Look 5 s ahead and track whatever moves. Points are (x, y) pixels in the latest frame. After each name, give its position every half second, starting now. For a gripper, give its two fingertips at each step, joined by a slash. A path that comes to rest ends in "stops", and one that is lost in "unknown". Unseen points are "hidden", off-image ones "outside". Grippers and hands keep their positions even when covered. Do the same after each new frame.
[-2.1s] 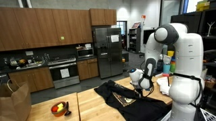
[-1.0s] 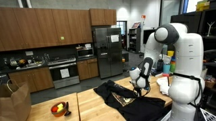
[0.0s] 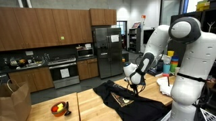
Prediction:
black printed T-shirt: (131, 102) (131, 102) (131, 102) (131, 102) (131, 102) (131, 102) (129, 102) (127, 102) (125, 102) (123, 102) (122, 102)
gripper: (138, 96)/(138, 97) (140, 93)/(141, 97) (141, 91)/(142, 97) (142, 91)/(143, 97) (141, 93)/(143, 100) (143, 99)/(144, 102) (143, 100)/(143, 101) (137, 99)/(138, 100) (133, 98)/(133, 98) (132, 97)/(132, 98) (131, 98)/(132, 99)

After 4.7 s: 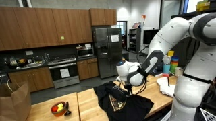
black printed T-shirt: (123, 103) (121, 102) (120, 102) (119, 101) (119, 100) (119, 98) (119, 96) (118, 94) (117, 93) (114, 93) (111, 93)
gripper: (131, 97)/(132, 97) (131, 99)/(131, 100) (131, 99)/(131, 100) (128, 92)/(128, 92) (124, 85)/(124, 85) (124, 78)/(124, 78) (125, 74)/(125, 74) (122, 72)/(122, 72) (117, 74)/(117, 75) (111, 74)/(111, 75) (108, 73)/(107, 74)

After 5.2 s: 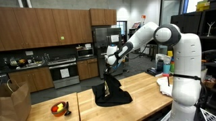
gripper: (107, 75)/(107, 75) (108, 80)/(108, 80) (108, 83)/(108, 83) (108, 85)/(108, 86) (110, 85)/(109, 87) (113, 80)/(111, 83) (113, 78)/(112, 82) (113, 78)/(112, 82) (115, 80)/(114, 84) (119, 83)/(120, 88) (119, 84)/(121, 89)

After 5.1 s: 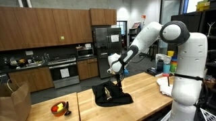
black printed T-shirt: (111, 95) (111, 95) (111, 95) (111, 95) (111, 95) (111, 95) (111, 95) (111, 95) (111, 95) (110, 95) (105, 101)
gripper: (119, 85)/(121, 90) (125, 90)/(127, 96) (122, 87)/(125, 93) (120, 84)/(120, 90) (117, 82)/(114, 88) (121, 80)/(117, 85) (121, 82)/(116, 87) (119, 84)/(114, 89) (119, 85)/(115, 90) (117, 89)/(115, 92) (111, 99)/(111, 100)

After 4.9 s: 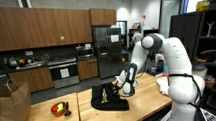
black printed T-shirt: (108, 98) (98, 110) (95, 112) (96, 106) (96, 89) (98, 83) (101, 80) (103, 76) stops
gripper: (113, 95)/(113, 96) (107, 109)/(107, 110) (101, 105)/(101, 106) (95, 90)/(95, 91) (91, 71)/(91, 72) (89, 65)/(89, 66) (95, 61)/(94, 62) (99, 54)/(98, 54) stops

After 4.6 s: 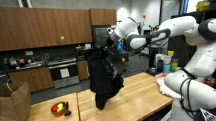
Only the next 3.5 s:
black printed T-shirt: (103, 77) (105, 76) (107, 76) (109, 75) (111, 80) (110, 92) (111, 98) (113, 98)
gripper: (99, 54)/(98, 54) (99, 54)/(98, 55) (101, 55)/(101, 55) (105, 53)/(105, 54) (106, 59)/(106, 60) (105, 78)/(104, 79) (106, 84)/(105, 85) (113, 83)/(112, 84)

